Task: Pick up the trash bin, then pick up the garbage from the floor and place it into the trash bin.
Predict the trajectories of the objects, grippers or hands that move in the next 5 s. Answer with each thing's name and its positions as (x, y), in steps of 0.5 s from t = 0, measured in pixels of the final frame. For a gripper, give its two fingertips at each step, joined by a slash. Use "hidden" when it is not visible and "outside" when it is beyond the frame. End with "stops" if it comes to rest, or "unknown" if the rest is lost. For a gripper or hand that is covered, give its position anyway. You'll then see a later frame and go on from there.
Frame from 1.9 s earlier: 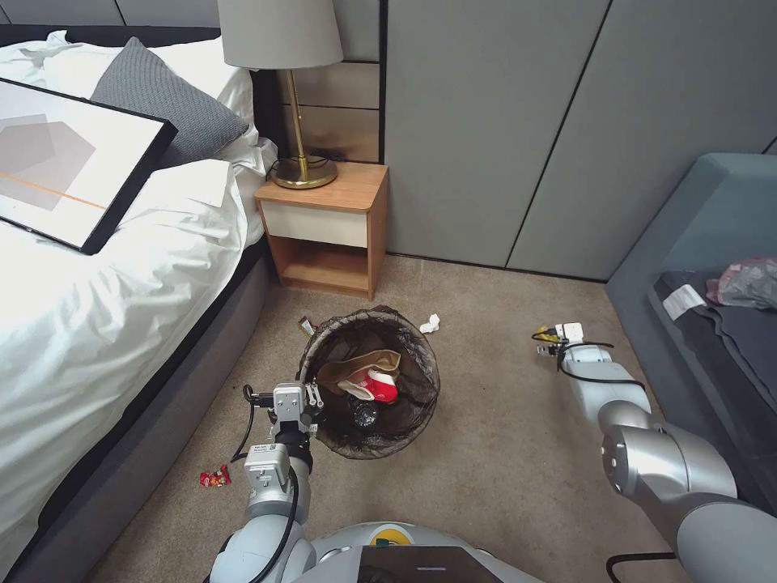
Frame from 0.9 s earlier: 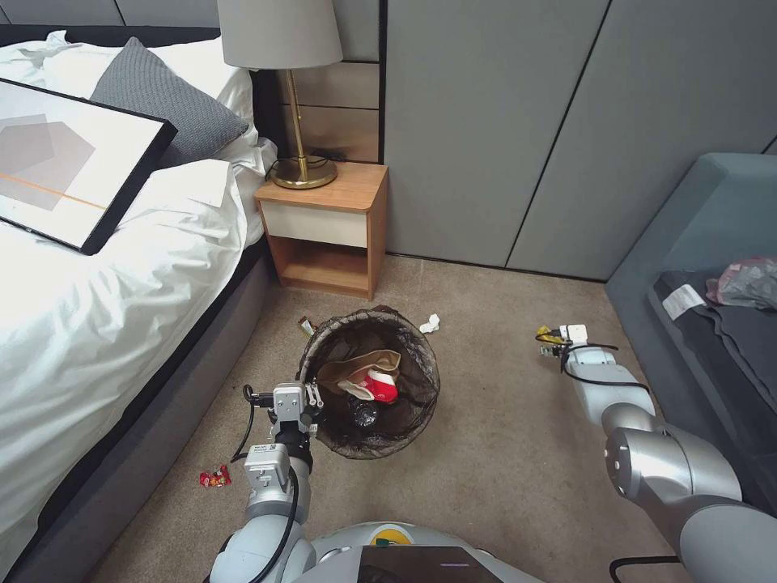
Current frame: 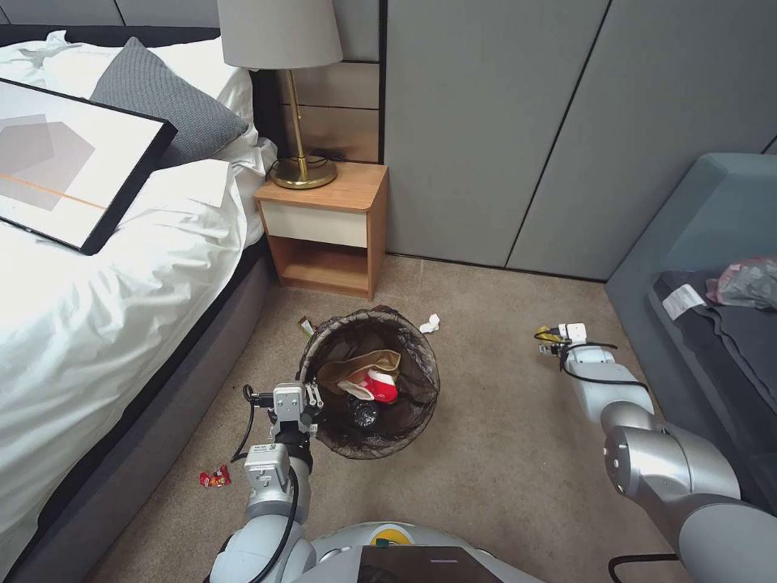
robot's right gripper: (587, 341)/(549, 341) (574, 346)/(538, 342) (573, 356)/(537, 350) (572, 354)/(539, 339) (572, 350)/(544, 328) (579, 353)/(551, 330) (593, 352)/(555, 342) (586, 332)/(548, 337) (576, 337)/(540, 342) (579, 344)/(542, 348) (578, 344)/(541, 346)

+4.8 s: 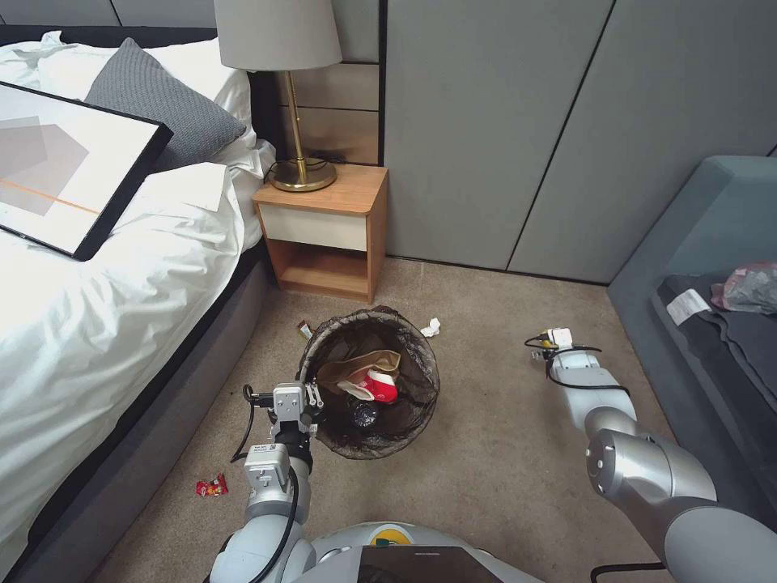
yellow snack wrapper: (560, 350) (560, 350) (560, 351) (563, 357) (563, 357) (563, 357) (563, 357) (549, 352) (529, 344) stops
robot's right gripper: (578, 344)/(541, 347) (581, 343)/(544, 346) (581, 346)/(544, 348) (583, 346)/(545, 348) (581, 347)/(544, 348) (582, 348)/(544, 348) (583, 349)/(545, 350) (585, 352)/(547, 353) (580, 345)/(543, 347) (561, 325)/(527, 333) (550, 332)/(518, 343)

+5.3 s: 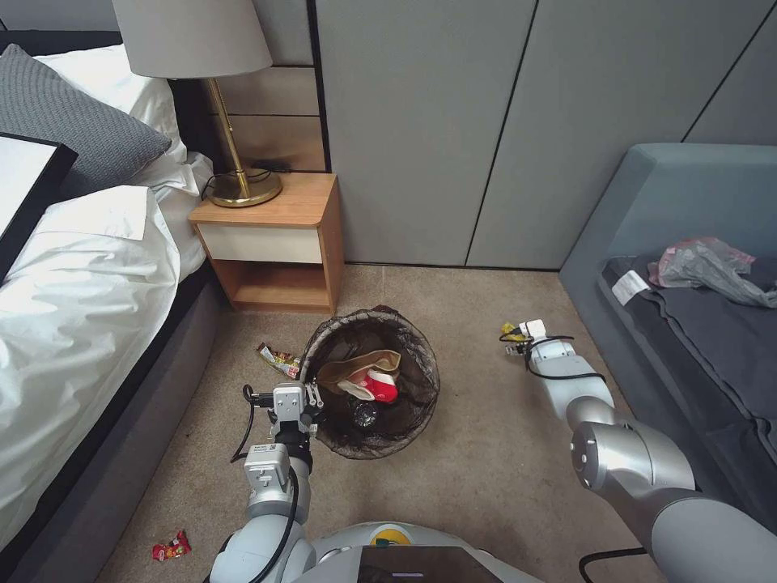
yellow snack wrapper: (526, 343) (526, 343) (527, 348) (529, 358) (529, 358) (527, 358) (527, 361) (521, 351) (506, 321) (490, 291) (454, 296)
robot's right gripper: (543, 335)/(510, 342) (537, 339)/(504, 341) (544, 347)/(510, 348) (548, 346)/(514, 347) (552, 342)/(518, 344) (548, 346)/(517, 347) (528, 345)/(517, 346) (523, 347)/(523, 347) (524, 341)/(524, 341) (498, 286)/(498, 286) (485, 264)/(485, 264)

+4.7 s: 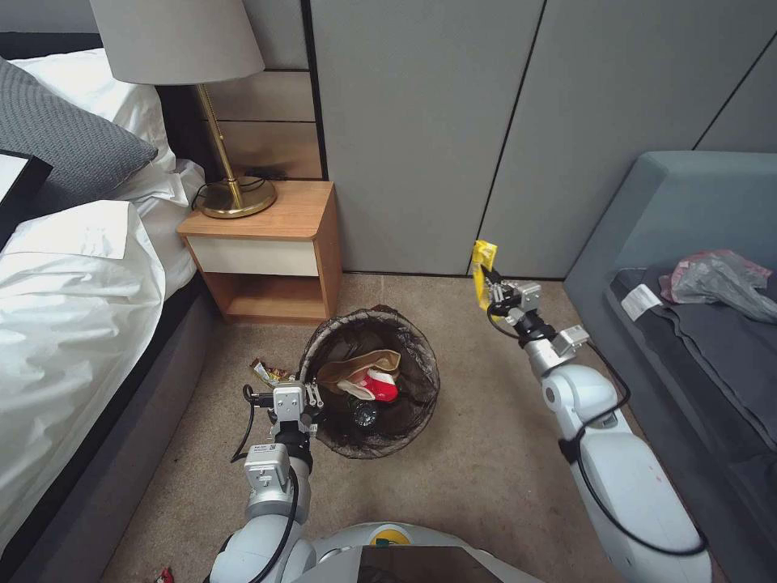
yellow snack wrapper: (484, 279) (434, 307) (384, 335) (382, 346) (381, 352) stops
robot's right gripper: (494, 276)/(494, 277) (460, 263)/(460, 263) (388, 322)/(388, 322) (379, 346)/(371, 353) (387, 344)/(359, 371) (395, 338)/(357, 376) (439, 303)/(395, 335) (483, 280)/(432, 302) (547, 315)/(489, 316) (545, 310)/(486, 313) (539, 305)/(481, 309)

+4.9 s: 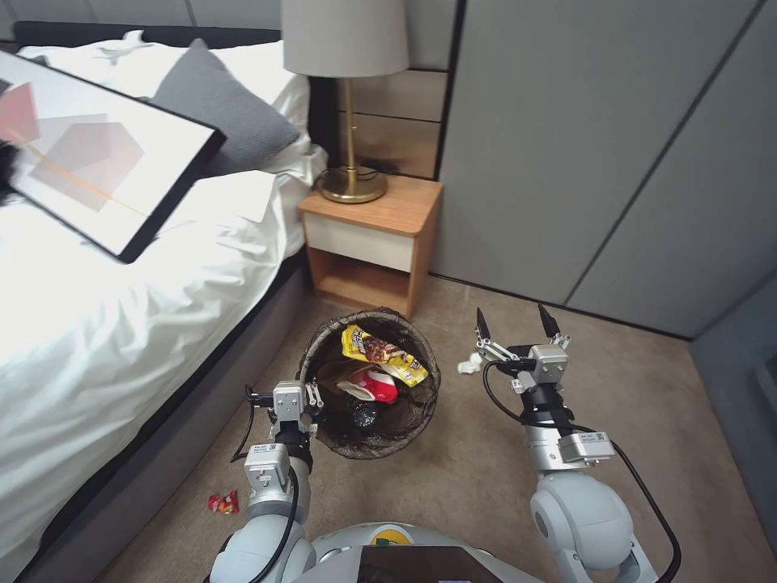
crumpled white tissue: (470, 363) (497, 375) (514, 383) (514, 383) (514, 383) hidden hidden hidden hidden hidden hidden
robot's right gripper: (540, 306)/(481, 310) (538, 305)/(480, 309) (555, 300)/(499, 300) (546, 328)/(501, 320) (523, 365)/(485, 356) (521, 375)/(485, 365) (526, 374)/(491, 364) (532, 386)/(496, 376) (526, 384)/(502, 377) (518, 380)/(512, 379) (516, 377)/(516, 377)

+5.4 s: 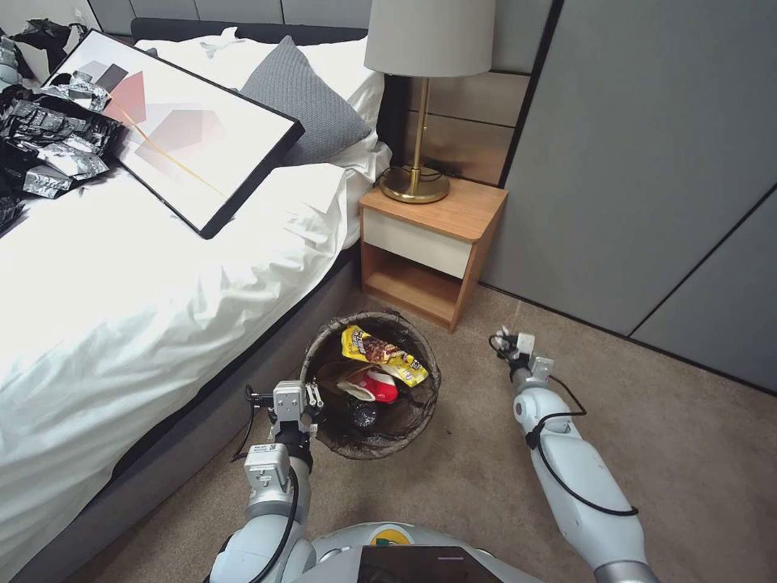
yellow snack wrapper: (384, 355) (382, 355) (380, 355) (361, 371) (358, 375) stops
crumpled white tissue: (504, 339) (448, 338) (392, 338) (377, 356) (371, 361) (370, 360) (366, 354) stops
robot's right gripper: (508, 336)/(508, 336) (469, 291)/(469, 291) (394, 328)/(394, 328) (377, 347)/(373, 352) (380, 345)/(358, 370) (397, 326)/(361, 361) (507, 307)/(452, 319) (523, 326)/(467, 332) (529, 315)/(473, 321) (529, 306)/(473, 312) (530, 302)/(474, 307)

